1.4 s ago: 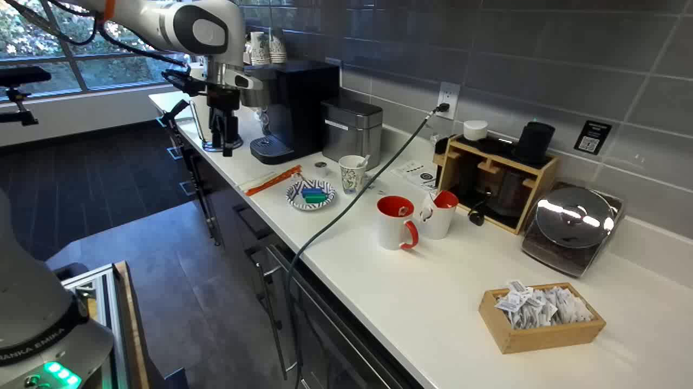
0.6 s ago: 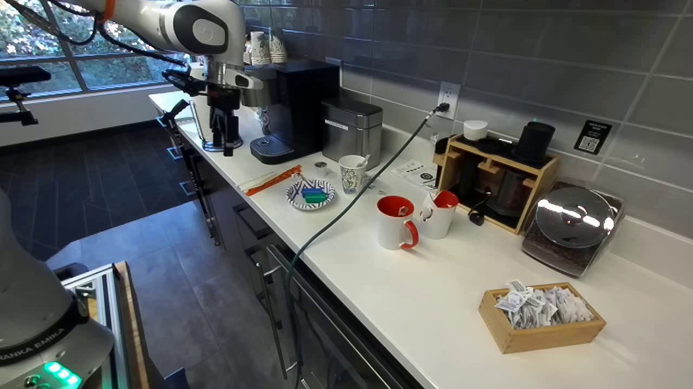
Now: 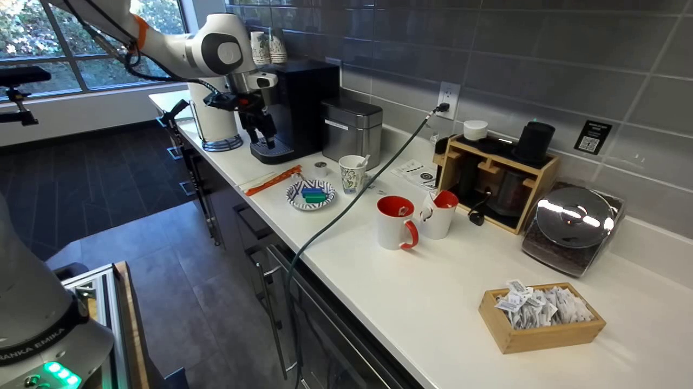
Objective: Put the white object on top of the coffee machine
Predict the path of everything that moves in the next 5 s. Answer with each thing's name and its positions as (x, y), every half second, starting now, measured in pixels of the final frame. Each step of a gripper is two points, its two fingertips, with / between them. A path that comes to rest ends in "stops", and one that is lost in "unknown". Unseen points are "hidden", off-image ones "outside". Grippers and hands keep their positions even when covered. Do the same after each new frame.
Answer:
gripper: (272, 148)/(256, 143) (296, 154)/(280, 153) (305, 157)/(289, 154) (315, 167)/(302, 159) (322, 164)/(309, 156) (325, 165)/(311, 158) (327, 168)/(312, 161) stops

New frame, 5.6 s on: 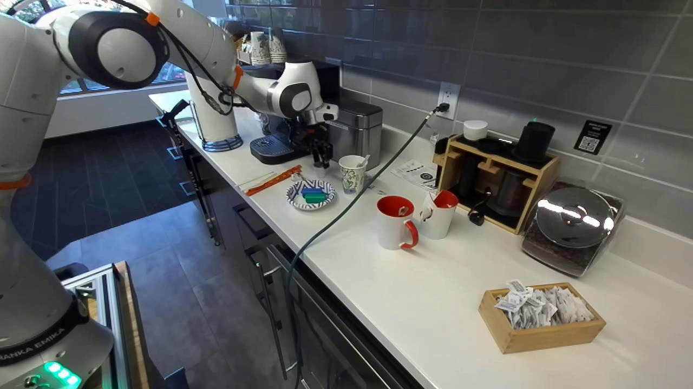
small white coffee pod: (321, 169) (311, 157) (289, 133) (264, 91) (258, 79) (257, 57) (266, 46) (278, 51) (281, 55) (284, 58) (288, 61)
gripper: (327, 167)/(318, 163) (320, 154)/(310, 150) (297, 129)/(285, 126) (272, 84)/(257, 84) (265, 75)/(250, 76) (256, 40)/(243, 44) (271, 42)/(260, 48) (284, 42)/(273, 47) (289, 43)/(279, 48) (291, 50)/(281, 54) (292, 49)/(280, 55)

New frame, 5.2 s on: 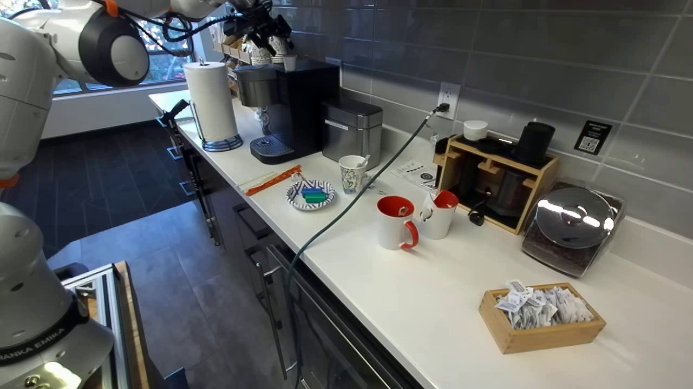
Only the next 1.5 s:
gripper: (293, 47)/(277, 54) (293, 32)/(275, 39) (278, 25)/(258, 29) (266, 29)/(246, 35)

